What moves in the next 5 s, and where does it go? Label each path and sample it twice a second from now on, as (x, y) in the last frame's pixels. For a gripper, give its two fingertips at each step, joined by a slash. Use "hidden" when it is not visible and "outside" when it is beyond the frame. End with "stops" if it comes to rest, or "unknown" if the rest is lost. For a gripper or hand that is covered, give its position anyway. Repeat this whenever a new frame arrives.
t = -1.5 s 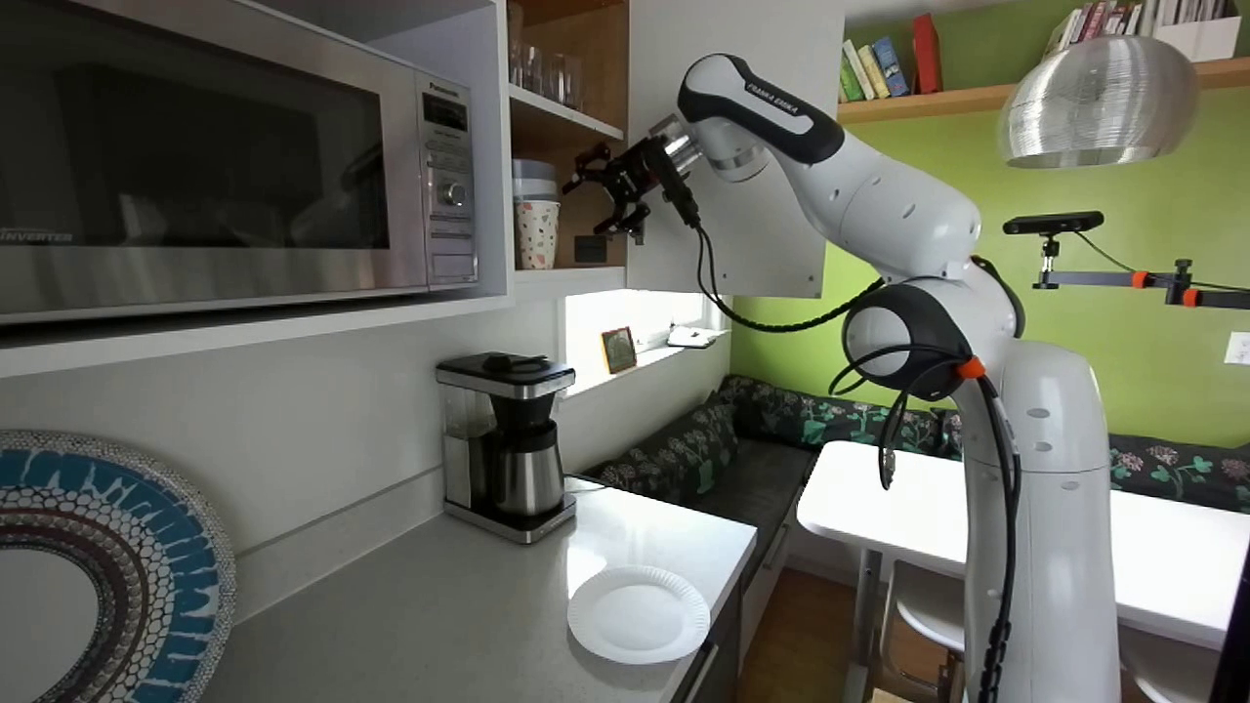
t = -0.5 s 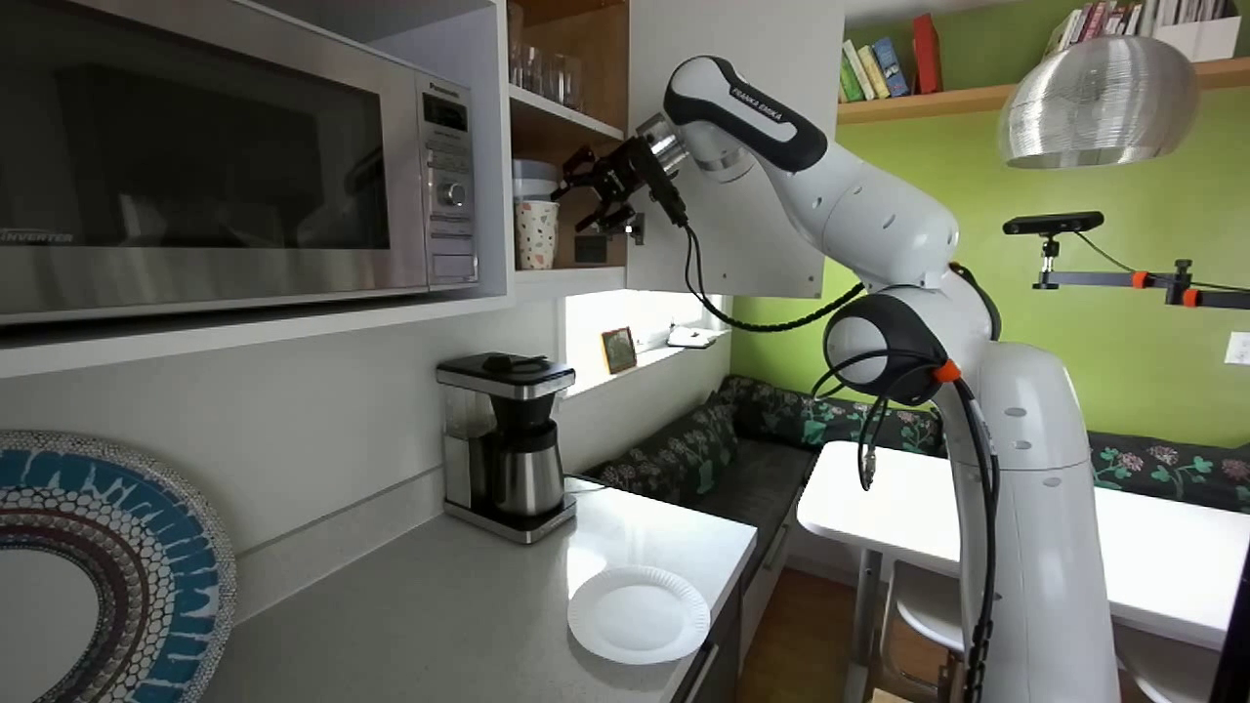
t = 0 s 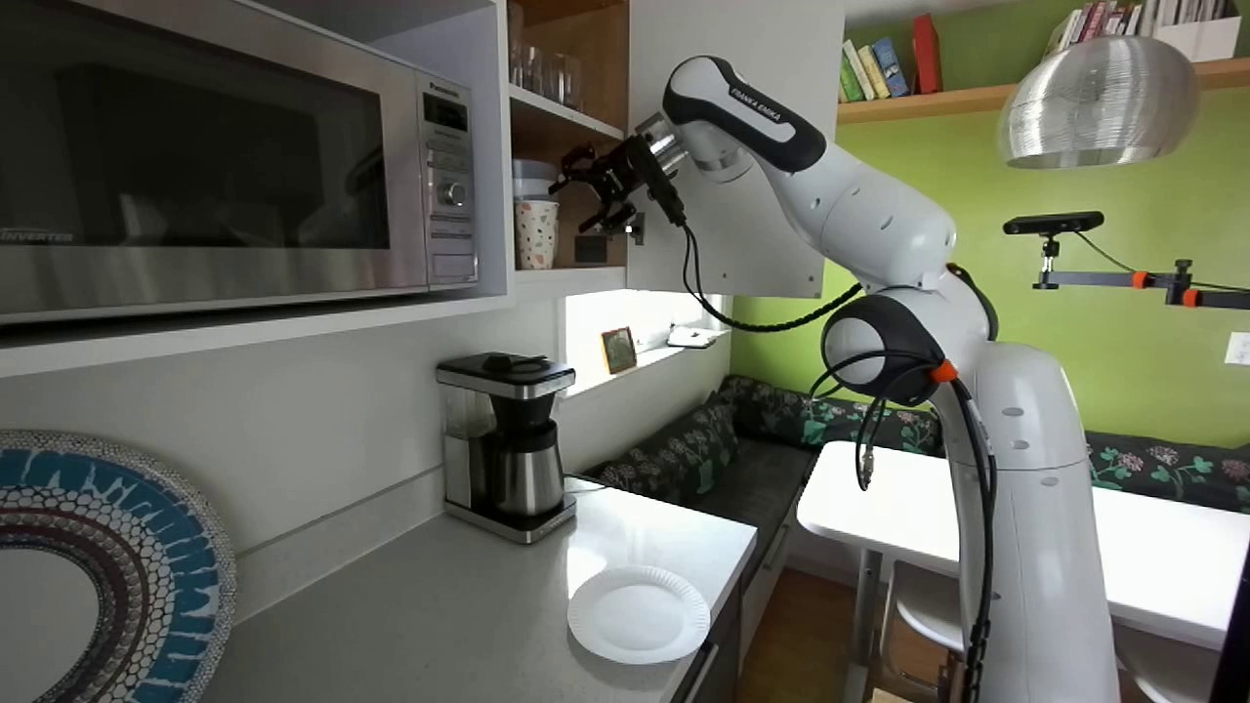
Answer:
patterned paper cup: (535, 234) (535, 234) (535, 234) (544, 232) (572, 225) (599, 217) (630, 237) (660, 288) (672, 312) (672, 313) (670, 354)
gripper: (579, 230)/(551, 196) (577, 230)/(547, 193) (564, 236)/(539, 207) (559, 218)/(552, 210) (583, 204)/(582, 202) (614, 192)/(613, 191) (643, 218)/(642, 217) (675, 280)/(675, 279) (681, 289)/(681, 289) (681, 289)/(681, 289) (671, 316)/(671, 316)

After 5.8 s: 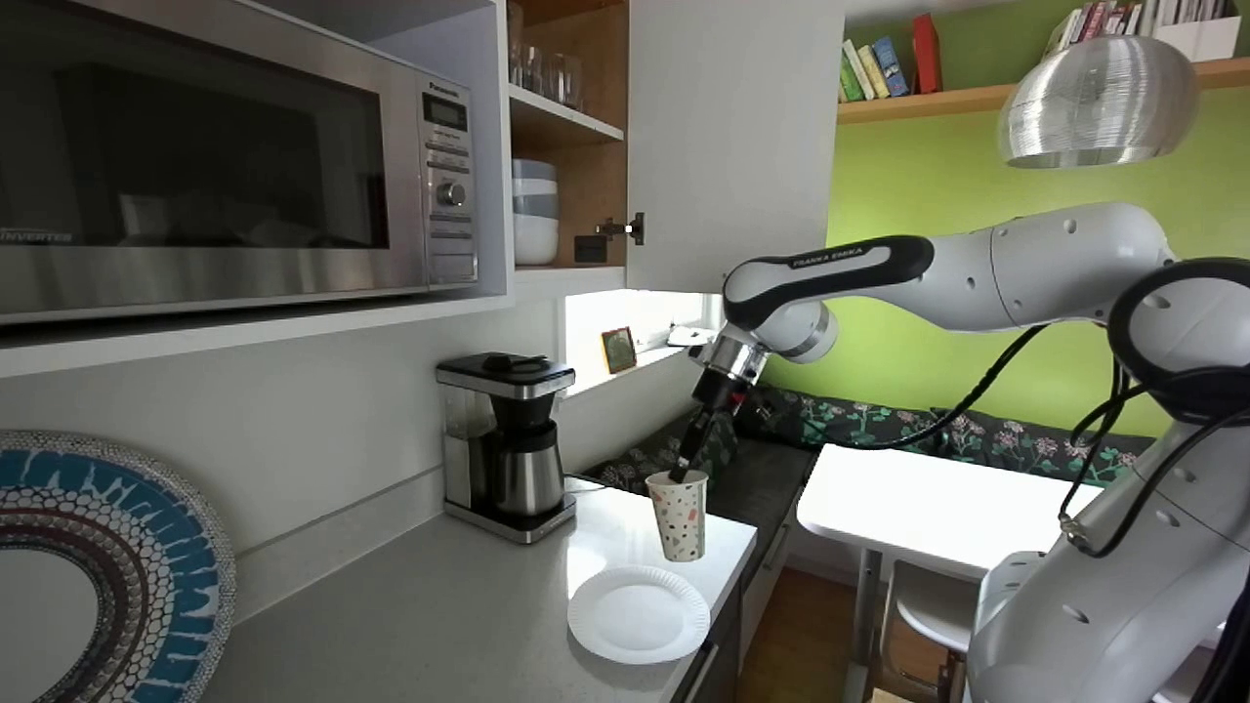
patterned paper cup: (678, 516) (672, 559) (663, 577) (657, 581) stops
gripper: (676, 480)/(676, 481) (671, 528)/(671, 529) (664, 541)/(663, 542) (656, 545)/(654, 550) (665, 514)/(655, 530) (704, 451)/(685, 469) (724, 423)/(703, 439) (754, 393)/(734, 409) (818, 356)/(798, 375) (856, 319)/(835, 342) (868, 293)/(844, 315)

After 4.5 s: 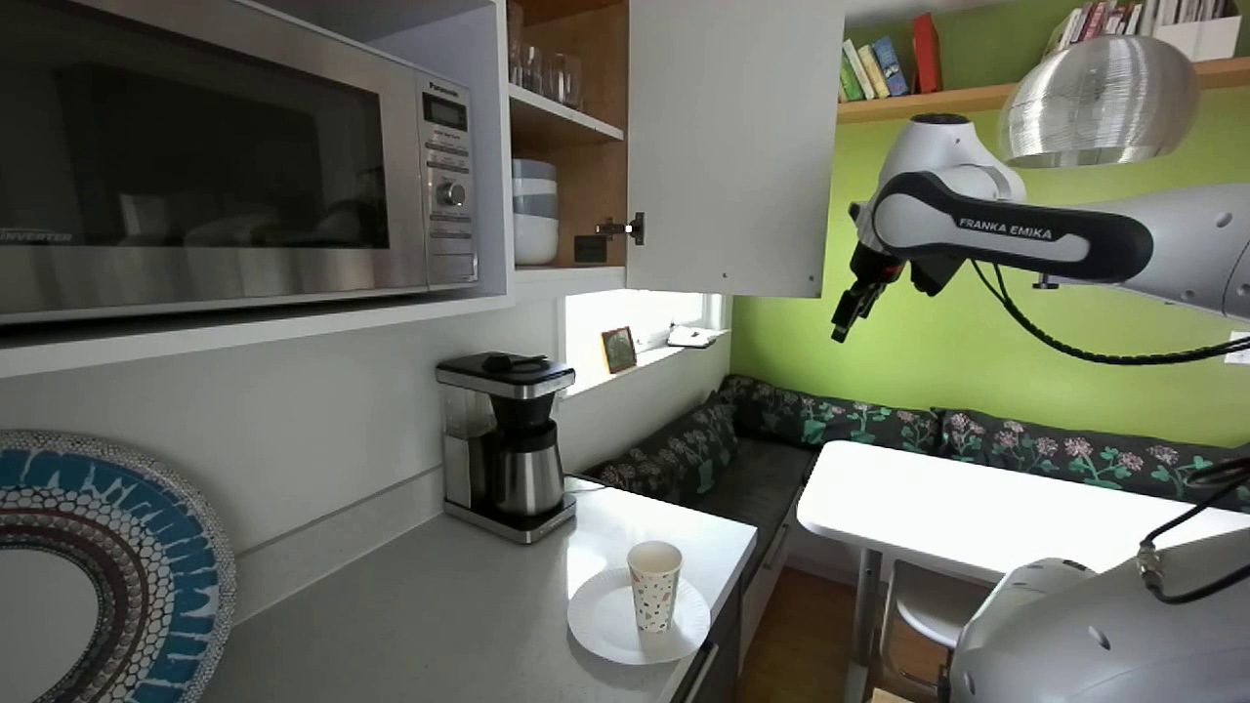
white cabinet door: (732, 145) (732, 145) (732, 145) (732, 145) (732, 145) (727, 145) (716, 145) (698, 146) (685, 146) (669, 147) (646, 148)
gripper: (858, 317)/(837, 340) (867, 291)/(843, 313) (844, 270)/(821, 291) (821, 262)/(799, 280) (804, 265)/(785, 279) (794, 263)/(777, 270) (770, 260)/(757, 262) (737, 259)/(730, 255) (717, 251)/(715, 240) (699, 253)/(700, 237) (663, 255)/(663, 237)

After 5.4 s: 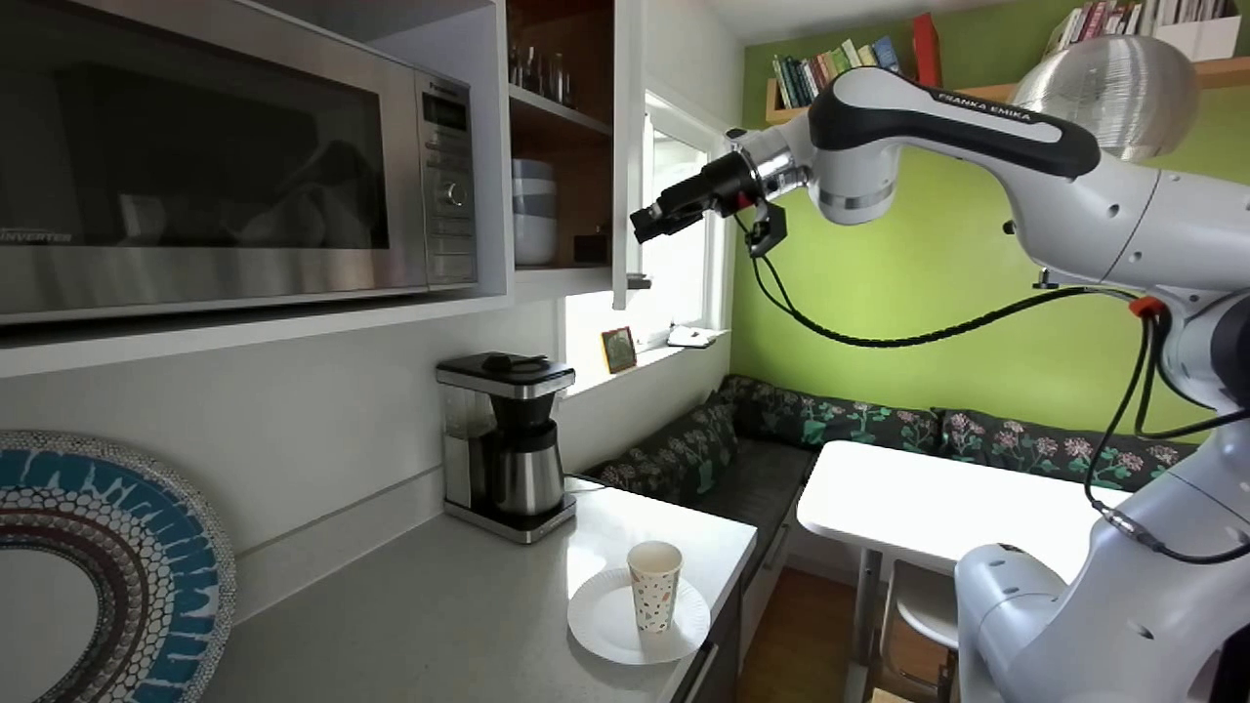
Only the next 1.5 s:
white cabinet door: (627, 148) (599, 149) (579, 147) (576, 146)
gripper: (635, 241)/(631, 228) (631, 233)/(626, 223) (664, 237)/(656, 233) (704, 225)/(695, 221)

